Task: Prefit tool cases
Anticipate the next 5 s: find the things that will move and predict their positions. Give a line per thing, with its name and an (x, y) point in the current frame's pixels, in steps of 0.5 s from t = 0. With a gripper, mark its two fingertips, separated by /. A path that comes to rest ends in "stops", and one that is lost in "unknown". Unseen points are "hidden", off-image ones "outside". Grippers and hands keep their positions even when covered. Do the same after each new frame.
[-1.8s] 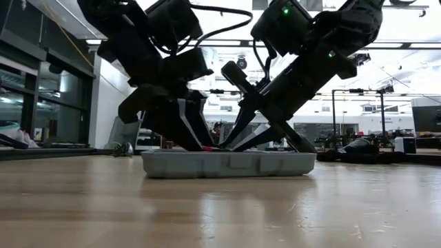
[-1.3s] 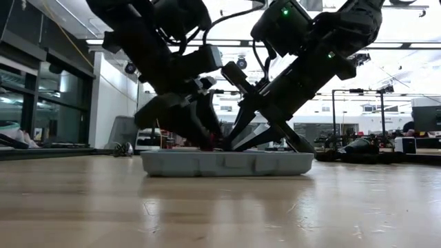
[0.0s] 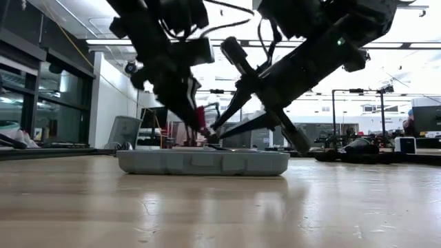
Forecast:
small red bit holder: (201, 118) (217, 102) (227, 128) (234, 144) (238, 149) stops
robot's left gripper: (200, 128)/(200, 128) (221, 105)/(221, 105) (233, 140)/(233, 139) (233, 142)/(235, 137) (213, 127)/(216, 125) (222, 124)/(223, 122) (217, 100)/(218, 98) (189, 99)/(190, 97) (189, 104)/(190, 101) stops
robot's right gripper: (213, 128)/(218, 135) (243, 109)/(248, 115) (262, 126)/(267, 131) (268, 135)/(272, 139) (272, 129)/(276, 132) (250, 114)/(254, 118) (245, 114)/(249, 118) (249, 125)/(249, 125) (227, 128)/(227, 128) (231, 144)/(231, 144) (236, 146)/(236, 146)

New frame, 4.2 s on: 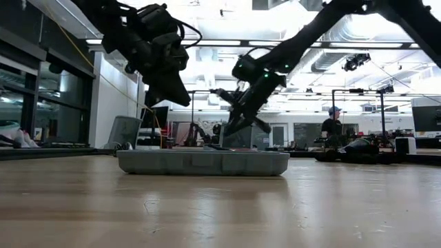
robot's left gripper: (189, 104)/(190, 101) (188, 106)/(189, 103) (186, 108)/(187, 105) (185, 109)/(186, 106) (186, 110)/(187, 108) stops
robot's right gripper: (223, 135)/(223, 135) (239, 148)/(239, 148) (231, 143)/(231, 143) (236, 158)/(236, 158) (231, 140)/(231, 140) (238, 160)/(238, 160) (245, 149)/(245, 149) (243, 147)/(243, 147) (246, 153)/(246, 153) (219, 104)/(219, 104) (223, 78)/(223, 78)

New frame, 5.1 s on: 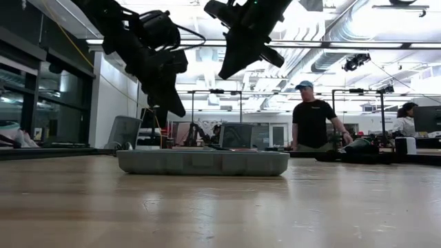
small red bit holder: (243, 150) (243, 150) (243, 150) (243, 150) (243, 150) (243, 150) (241, 150) (259, 150) hidden hidden hidden
red tape measure with black strap: hidden hidden hidden hidden hidden hidden hidden hidden (253, 137) (251, 115) (285, 152)
robot's left gripper: (184, 116)/(185, 114) (176, 142)/(176, 141) (200, 124)/(200, 123) (206, 128)/(205, 127) (169, 139)/(168, 138) (175, 137)/(174, 136) (177, 136)/(177, 135) (177, 136)/(177, 135) (180, 135)/(180, 134) (182, 138)/(182, 137) (176, 155)/(175, 154)
robot's right gripper: (223, 77)/(223, 77) (224, 76)/(224, 76) (257, 133)/(257, 133) (252, 134)/(252, 134) (232, 119)/(232, 119) (223, 132)/(225, 134) (215, 145)/(216, 145) (226, 157)/(226, 157) (218, 90)/(218, 90) (273, 73)/(273, 73) (291, 133)/(291, 133)

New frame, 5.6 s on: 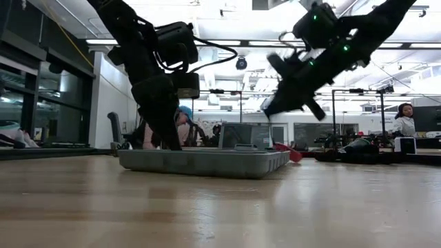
gray plastic tool case: (204, 163) (204, 163) (205, 163) (208, 163) (211, 163) (212, 163) (212, 168) (213, 169) (214, 169) (225, 169) (230, 169)
red tape measure with black strap: (287, 154) (279, 157) (278, 158) (278, 158) hidden hidden hidden hidden hidden hidden hidden
robot's left gripper: (180, 154)/(179, 152) (180, 153)/(180, 152) (181, 153)/(180, 152) (182, 152)/(182, 152) (212, 124)/(212, 124) (218, 154)/(216, 155) (215, 160)/(214, 160) (215, 141)/(214, 141) (211, 159)/(210, 160) (212, 165)/(211, 166) (216, 123)/(216, 123)
robot's right gripper: (263, 112)/(265, 113) (264, 114)/(272, 122) (267, 115)/(275, 122) (273, 128)/(282, 134) (254, 140)/(264, 150) (255, 137)/(265, 147) (255, 137)/(265, 147) (255, 137)/(265, 147) (256, 138)/(267, 148) (260, 142)/(271, 152) (261, 142)/(271, 152)

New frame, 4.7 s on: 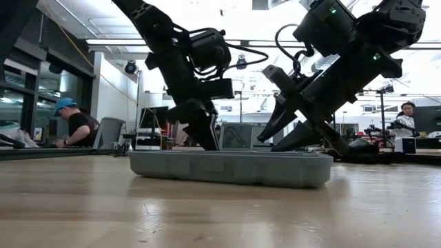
gray plastic tool case: (231, 169) (230, 168) (229, 168) (230, 168) (234, 169) (238, 168) (242, 167) stops
robot's left gripper: (211, 162)/(211, 162) (202, 114)/(202, 114) (203, 136)/(202, 136) (209, 151)/(204, 154) (203, 173)/(201, 175) (202, 148)/(202, 148) (189, 116)/(189, 116) (142, 160)/(142, 160) (154, 137)/(155, 137) (201, 113)/(200, 109) (195, 147)/(191, 147)
robot's right gripper: (260, 142)/(271, 152) (261, 142)/(271, 152) (262, 144)/(273, 153) (263, 145)/(274, 154) (265, 147)/(276, 156) (265, 147)/(276, 156) (267, 149)/(278, 158) (268, 149)/(279, 158) (266, 147)/(277, 156) (263, 143)/(273, 152) (262, 143)/(273, 152)

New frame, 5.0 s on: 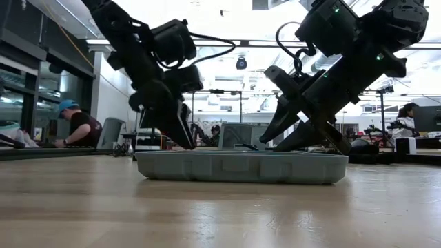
gray plastic tool case: (242, 167) (239, 168) (237, 168) (234, 168) (231, 167) stops
pliers with red and black handles: hidden hidden hidden (228, 135) (171, 142) (140, 152) (140, 152) (104, 156) (69, 159) (60, 159) (56, 157)
robot's left gripper: (195, 147)/(191, 147) (199, 154)/(194, 155) (201, 168)/(200, 168) (207, 116)/(206, 115) (155, 113)/(155, 113) (151, 120)/(151, 120) (166, 153)/(166, 153) (131, 126)/(131, 126) (105, 140)/(105, 140) (97, 162)/(97, 162) (158, 123)/(158, 123)
robot's right gripper: (262, 143)/(273, 152) (262, 142)/(273, 151) (262, 142)/(273, 152) (261, 140)/(271, 150) (261, 140)/(271, 150) (266, 145)/(277, 154) (266, 145)/(277, 154) (266, 145)/(277, 155) (266, 145)/(277, 155) (266, 146)/(277, 156) (262, 127)/(272, 140)

